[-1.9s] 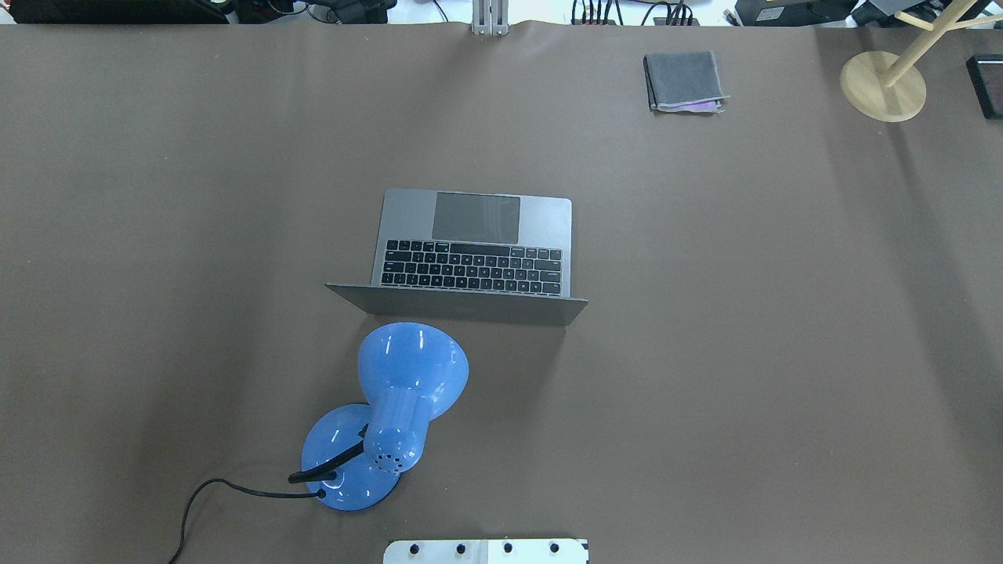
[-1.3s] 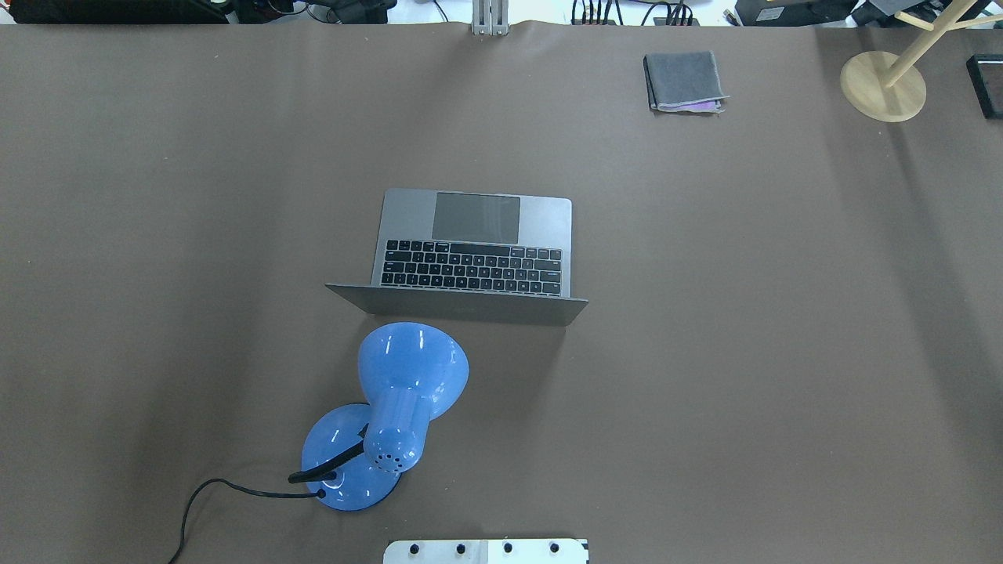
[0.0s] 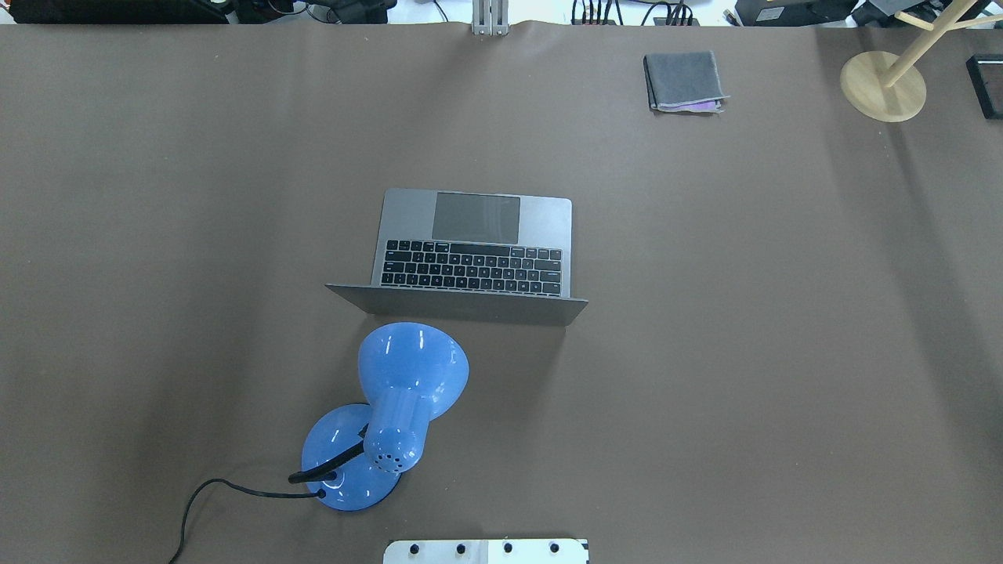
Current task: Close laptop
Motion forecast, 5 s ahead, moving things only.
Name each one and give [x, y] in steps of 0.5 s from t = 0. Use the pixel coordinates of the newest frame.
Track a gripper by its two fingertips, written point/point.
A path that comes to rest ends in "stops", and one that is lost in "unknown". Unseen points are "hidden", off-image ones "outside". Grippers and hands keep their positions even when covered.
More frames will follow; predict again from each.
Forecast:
robot's left gripper: outside outside outside outside outside [51, 185]/[109, 161] [159, 243]/[174, 238] [247, 289]/[247, 289] [293, 320]/[293, 320] [326, 330]/[326, 330] [363, 344]/[363, 344]
robot's right gripper: outside outside outside outside [870, 154]/[935, 164] [750, 234]/[813, 247] [745, 312]/[763, 315] [709, 378]/[709, 378] [632, 410]/[632, 410] [583, 397]/[583, 397] [559, 365]/[559, 365]

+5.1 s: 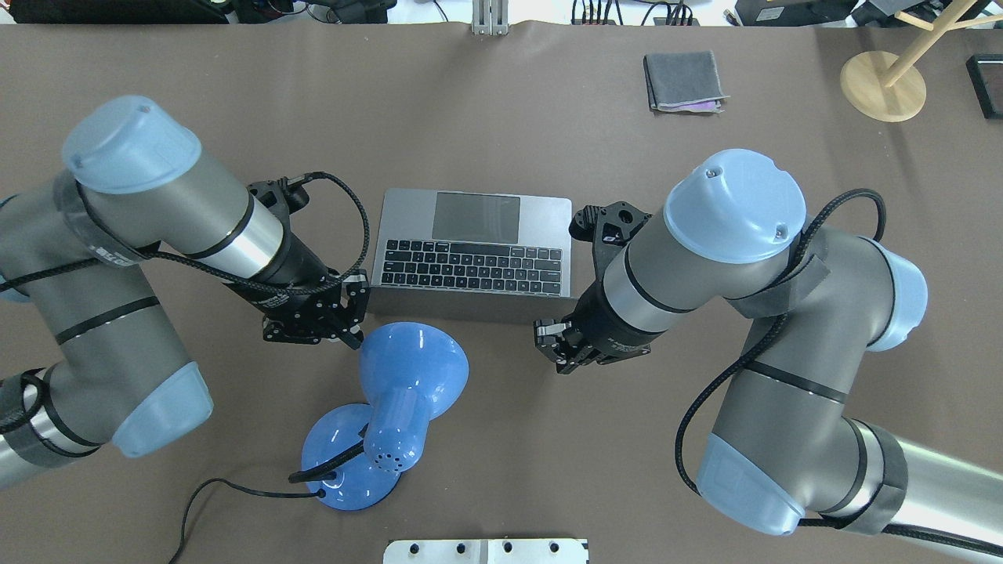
robot's left gripper: [373, 347]/[373, 347] [391, 345]/[391, 345] [393, 315]/[393, 315] [417, 263]/[417, 263] [436, 223]/[436, 223] [438, 210]/[438, 210] [433, 207]/[433, 207] [427, 208]/[427, 208] [425, 216]/[425, 216] [428, 209]/[428, 209] [386, 166]/[411, 151]
robot's right gripper: [554, 357]/[554, 357] [541, 333]/[541, 333] [524, 296]/[524, 296] [525, 250]/[525, 250] [519, 224]/[519, 224] [505, 210]/[505, 210] [496, 202]/[496, 202] [498, 203]/[498, 203] [496, 198]/[496, 198] [499, 183]/[499, 183] [567, 127]/[570, 129]

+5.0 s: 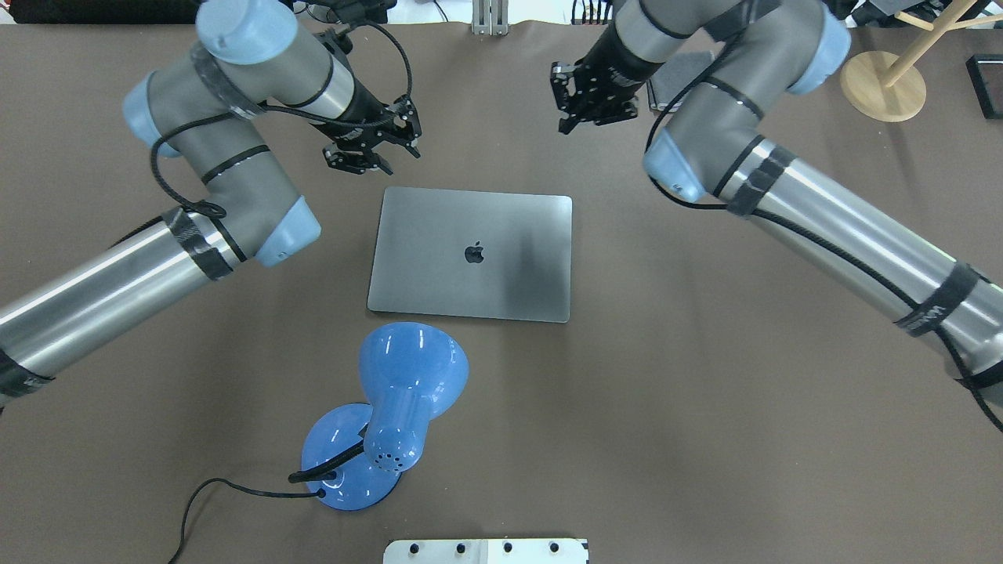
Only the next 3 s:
robot's left gripper: [386, 166]/[411, 151] [198, 110]/[257, 89] outside/[33, 145] outside outside outside outside
robot's right gripper: [567, 127]/[570, 129] [718, 109]/[759, 115] [918, 142]/[981, 127] outside outside stops

